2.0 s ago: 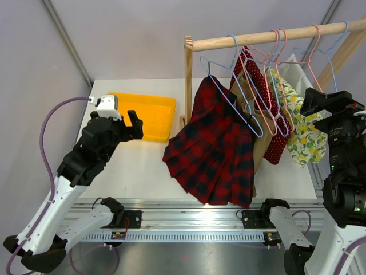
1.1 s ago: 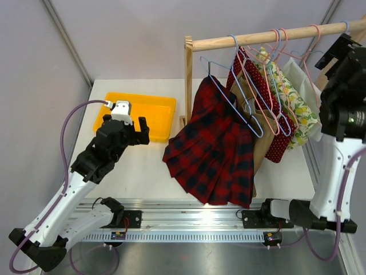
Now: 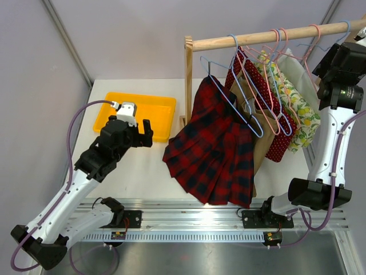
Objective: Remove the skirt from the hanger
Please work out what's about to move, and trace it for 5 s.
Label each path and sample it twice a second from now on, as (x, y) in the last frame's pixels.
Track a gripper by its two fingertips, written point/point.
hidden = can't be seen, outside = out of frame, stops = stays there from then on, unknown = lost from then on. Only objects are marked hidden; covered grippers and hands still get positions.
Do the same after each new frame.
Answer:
white skirt: (301, 92) (313, 97) (325, 90) (325, 97) (342, 119) (341, 120) (345, 109) hidden (352, 95) (335, 90) (313, 103)
lemon-print skirt: (290, 105) (286, 103) (293, 115) (294, 131) (298, 146) (293, 146) (290, 122) (292, 108) (303, 116) (289, 128) (287, 114)
red polka-dot skirt: (265, 104) (266, 108) (268, 112) (266, 112) (268, 113) (267, 112) (268, 111) (267, 109) (268, 104) (265, 105) (264, 106)
blue hanger: (327, 66) (333, 72) (338, 84) (338, 111) (340, 131) (334, 133) (335, 129) hidden (360, 80) (353, 58) (343, 50)
pink hanger: (298, 76) (299, 82) (307, 88) (309, 90) (313, 94) (309, 97) (304, 93) (303, 82) (308, 78) (296, 91) (295, 87)
pink hanger: (276, 78) (278, 83) (280, 86) (279, 87) (283, 90) (283, 91) (282, 90) (281, 85) (281, 78) (279, 85) (280, 85)
robot's left gripper: (131, 129)/(153, 132) (131, 129)/(153, 132) (132, 90)/(157, 93) (159, 67)/(182, 77) (203, 87)/(216, 108) (208, 99)/(221, 118) (207, 104)/(220, 123) (205, 114)/(218, 131) (224, 94)/(236, 113) (229, 95)/(240, 113) (227, 84)/(241, 101)
robot's right gripper: (326, 68)/(346, 78) (325, 75)/(325, 75) (345, 83)/(345, 83) (351, 99)/(351, 99) (355, 109)/(355, 109) (333, 98)/(333, 98) (337, 113)/(337, 113) outside outside (357, 32)/(357, 32) (352, 62)/(352, 62)

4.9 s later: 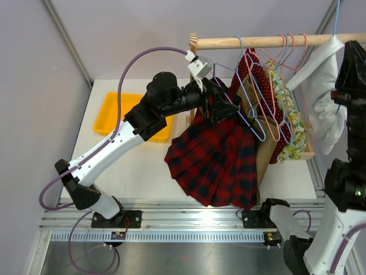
white skirt: (321, 95) (287, 129) (281, 138) (285, 139) (261, 144) (289, 119) (287, 123) (277, 131) (283, 131) (283, 139) (178, 173)
blue hanger: (350, 49) (322, 55) (310, 56) (309, 56) (285, 57) (335, 40) (335, 43) (320, 46) (320, 47) (317, 50) (348, 57)
robot's left gripper: (225, 91)/(239, 107) (242, 63)/(255, 85) (263, 96)/(267, 124) (276, 111)/(281, 134) (249, 142)/(249, 143) (190, 163)/(193, 168) (202, 138)/(215, 159) (241, 121)/(250, 146) (258, 130)/(265, 145) (251, 142)/(251, 142) (168, 148)/(168, 148)
robot's right gripper: (353, 40)/(353, 40) (325, 84)/(325, 84) (309, 80)/(309, 80) (307, 82)/(307, 82) (312, 80)/(312, 80) outside outside (339, 67)/(339, 67) (338, 69)/(338, 69) (338, 71)/(338, 71) outside

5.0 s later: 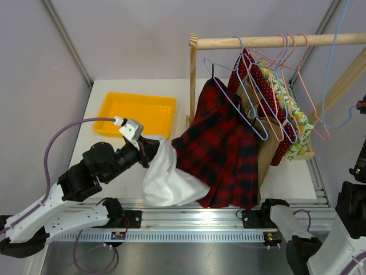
white skirt: (170, 176) (140, 133) (119, 104) (130, 115) (136, 118) stops
blue hanger: (350, 57) (353, 105) (351, 134) (333, 115) (322, 87) (322, 72) (330, 75) (336, 77) stops
robot's left gripper: (165, 143)/(165, 143) (138, 95)/(139, 96) (120, 85)/(120, 84) (113, 95)/(130, 86) stops
robot's right gripper: outside outside outside (344, 142)/(344, 142) (333, 87)/(333, 87) (332, 72)/(332, 72) (323, 77)/(351, 85) (344, 64)/outside (275, 87)/(296, 92) (277, 87)/(299, 91) (289, 84)/(311, 90)

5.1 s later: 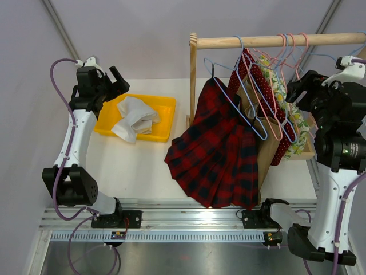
lemon-print skirt: (287, 109) (289, 109) (296, 108) (301, 112) (299, 126) (297, 138) (294, 140) (289, 142) (290, 142) (290, 144) (277, 143)
pink hanger: (296, 86) (301, 87) (313, 85) (330, 95) (331, 109) (330, 121) (326, 123) (326, 123) (326, 123) (327, 123) (325, 118)
robot's left gripper: (111, 93)/(128, 85) (112, 92)/(130, 84) (157, 48)/(181, 54) (227, 101)/(235, 126) (290, 121)/(288, 148) (301, 137)/(301, 162) (298, 144)/(298, 144) (270, 137)/(274, 150) (279, 134)/(286, 157) (295, 151)/(295, 152) (218, 131)/(218, 131)
robot's right gripper: (290, 84)/(309, 89) (297, 88)/(297, 88) (312, 85)/(312, 85) (332, 98)/(332, 98) (323, 120)/(323, 120) (327, 135)/(327, 135) (320, 137)/(320, 137) (321, 136)/(321, 136) (322, 136)/(322, 136) (322, 136)/(322, 136) (332, 130)/(332, 130)

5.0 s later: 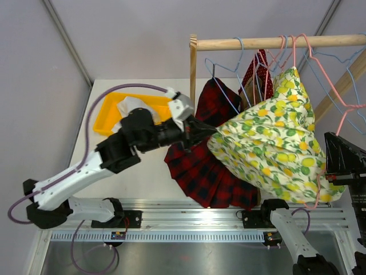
lemon-print skirt: (277, 143) (212, 138) (128, 88) (145, 105) (149, 109) stops
blue hanger: (339, 84) (336, 84) (338, 84) (338, 84) (338, 84) (338, 84) (335, 80) (337, 80) (329, 73) (337, 78) (337, 75)
pink hanger: (325, 117) (346, 125) (336, 130) (326, 124) (320, 101) (314, 81) (308, 79) (310, 83) (304, 78) stops
robot's left gripper: (217, 130)/(217, 131) (161, 83)/(161, 83) (131, 36)/(131, 36) (126, 84)/(143, 82) (103, 88)/(127, 84) (111, 103)/(133, 101) (112, 103)/(134, 101) stops
robot's right gripper: (332, 130)/(332, 130) outside (341, 136)/(341, 136) (325, 130)/(325, 130) (320, 103)/(320, 103) (314, 76)/(314, 76) (307, 75)/(307, 75) (303, 82)/(330, 92) (311, 71)/(342, 80) (280, 77)/(302, 81) (278, 81)/(296, 84)

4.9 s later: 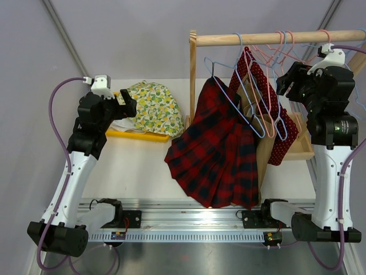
red polka-dot skirt: (268, 105) (272, 106) (277, 106) (283, 124) (287, 140) (293, 145) (295, 151) (292, 155) (276, 164) (205, 172) (185, 130)
pink hanger: (305, 77) (308, 78) (314, 80) (317, 81) (317, 81) (314, 80) (312, 78) (314, 78) (313, 79) stops
pink hanger: (281, 80) (287, 80) (298, 81) (311, 97) (323, 115) (332, 126) (333, 132) (329, 130) (323, 127) (326, 119) (315, 120)
robot's left gripper: (114, 102)/(136, 101) (114, 102)/(136, 101) (127, 84)/(151, 88) (178, 74)/(198, 88) (258, 121)/(265, 149) (288, 148)/(288, 180) (295, 152)/(298, 180) (304, 166)/(304, 166) (261, 164)/(261, 164) (201, 142)/(201, 142) (167, 86)/(167, 87)
robot's right gripper: (279, 80)/(297, 83) (283, 83)/(283, 83) (291, 83)/(291, 83) (314, 91)/(314, 91) (315, 123)/(315, 123) (321, 136)/(321, 136) (328, 146)/(328, 146) (322, 142)/(322, 142) (321, 140)/(321, 140) (329, 132)/(329, 132) (314, 131)/(314, 131)

